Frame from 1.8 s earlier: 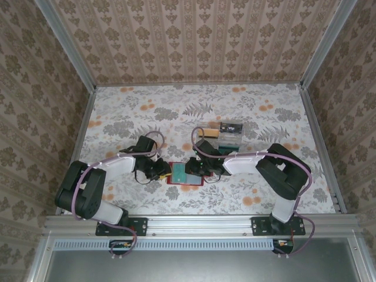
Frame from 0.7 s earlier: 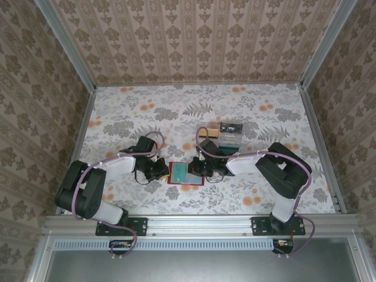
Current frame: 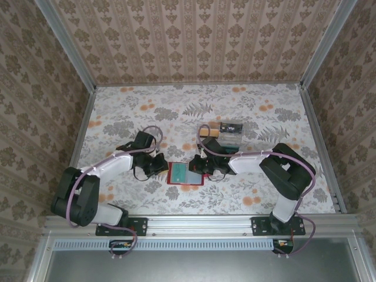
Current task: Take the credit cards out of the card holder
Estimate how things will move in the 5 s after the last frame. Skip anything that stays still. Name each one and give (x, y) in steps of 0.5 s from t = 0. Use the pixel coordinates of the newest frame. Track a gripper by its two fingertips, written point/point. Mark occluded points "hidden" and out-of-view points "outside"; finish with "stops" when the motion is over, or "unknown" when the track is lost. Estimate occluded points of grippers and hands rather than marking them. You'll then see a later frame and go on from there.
teal credit card: (179, 173) (179, 173) (179, 173) (179, 173) (180, 173) (181, 173) (186, 173) (192, 172) (198, 171) (212, 161) (225, 152)
robot's left gripper: (167, 170)/(167, 170) (172, 173)/(173, 172) (171, 173)/(172, 172) (171, 175)/(171, 175) (172, 175)/(172, 175) (172, 175)/(172, 175) (171, 176)/(171, 176) (171, 176)/(171, 176) (171, 176)/(171, 176) (167, 163)/(172, 161) (153, 149)/(168, 140)
robot's right gripper: (189, 169)/(189, 169) (185, 170)/(187, 171) (185, 171)/(186, 171) (184, 171)/(186, 172) (185, 172)/(185, 172) (187, 172)/(188, 172) (185, 172)/(186, 172) (192, 172)/(192, 172) (200, 169)/(200, 169) (205, 149)/(205, 149) (223, 145)/(223, 144)

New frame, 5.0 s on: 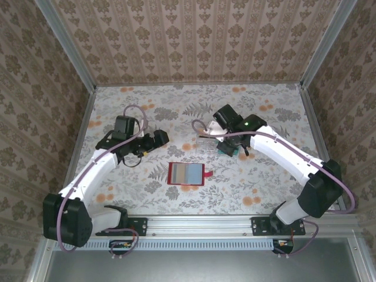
robot's left gripper: (153, 148)/(168, 140) (149, 147)/(164, 138) (148, 148)/(163, 139) (148, 148)/(162, 139) (148, 148)/(162, 139) (148, 149)/(162, 140) (149, 150)/(163, 141) (153, 152)/(167, 144) (168, 160)/(174, 158) (172, 171)/(177, 169) (171, 175)/(177, 173)
robot's right gripper: (224, 144)/(225, 144) (227, 146)/(227, 146) (228, 150)/(228, 150) (228, 150)/(228, 150) (227, 152)/(228, 147) (230, 146)/(231, 141) (229, 143)/(231, 138) (231, 145)/(233, 140) (210, 153)/(213, 152) (203, 175)/(206, 175) (203, 176)/(205, 176)

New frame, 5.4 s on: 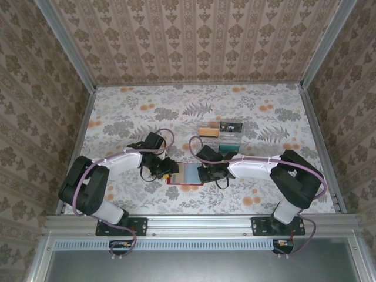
robot's left gripper: (171, 175)/(177, 173) (173, 175)/(183, 171) (176, 173)/(185, 169) (170, 174)/(180, 170) (171, 175)/(181, 171) (175, 173)/(185, 168) (183, 170)/(193, 166) (191, 172)/(201, 169) (175, 165)/(176, 165) (172, 173)/(172, 173) (172, 174)/(172, 174)
robot's right gripper: (202, 176)/(205, 176) (202, 177)/(204, 176) (202, 176)/(204, 176) (202, 176)/(204, 176) (201, 176)/(204, 176) (201, 176)/(204, 176) (202, 177)/(204, 176) (208, 172)/(210, 172) (195, 169)/(197, 169) (185, 171)/(187, 171) (184, 172)/(187, 173)

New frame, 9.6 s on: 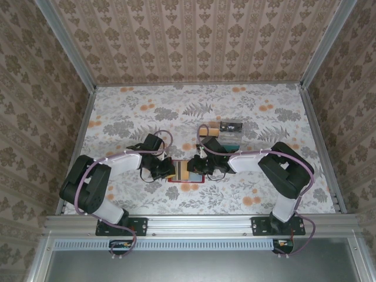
orange credit card with black stripe: (183, 170) (182, 170) (187, 170) (197, 169) (200, 149) (204, 139) (208, 136) hidden hidden hidden hidden
robot's left gripper: (174, 175)/(174, 175) (174, 175)/(174, 175) (173, 174)/(173, 174) (173, 173)/(173, 173) (164, 155)/(179, 147) (147, 139)/(162, 131) (136, 141)/(151, 131) stops
robot's right gripper: (187, 169)/(190, 170) (187, 169)/(187, 169) (194, 169)/(194, 169) (200, 167)/(200, 167) (201, 150)/(201, 150) (207, 132)/(208, 132) (211, 132)/(211, 132) (209, 131)/(209, 131) (208, 134)/(208, 134) (208, 134)/(209, 131) (209, 129)/(210, 125)

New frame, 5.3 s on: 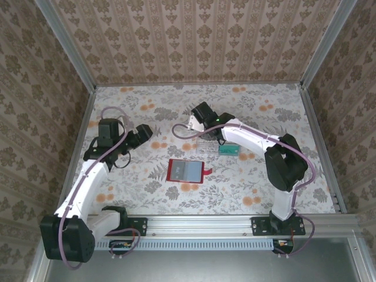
robot's left gripper: (135, 142)/(149, 131) (154, 154)/(163, 148) (166, 162)/(171, 160) (170, 167)/(174, 166) (171, 171)/(176, 169) (171, 173)/(176, 171) (175, 171)/(183, 168) (179, 170)/(187, 167) (174, 169)/(182, 166) stops
robot's right gripper: (210, 129)/(211, 125) (205, 138)/(209, 134) (196, 169)/(199, 168) (199, 172)/(199, 172) (198, 172)/(198, 172) (198, 172)/(198, 172) (198, 172)/(198, 172) (197, 172)/(198, 172) (201, 173)/(203, 173) (204, 175)/(205, 175) (204, 175)/(205, 175)

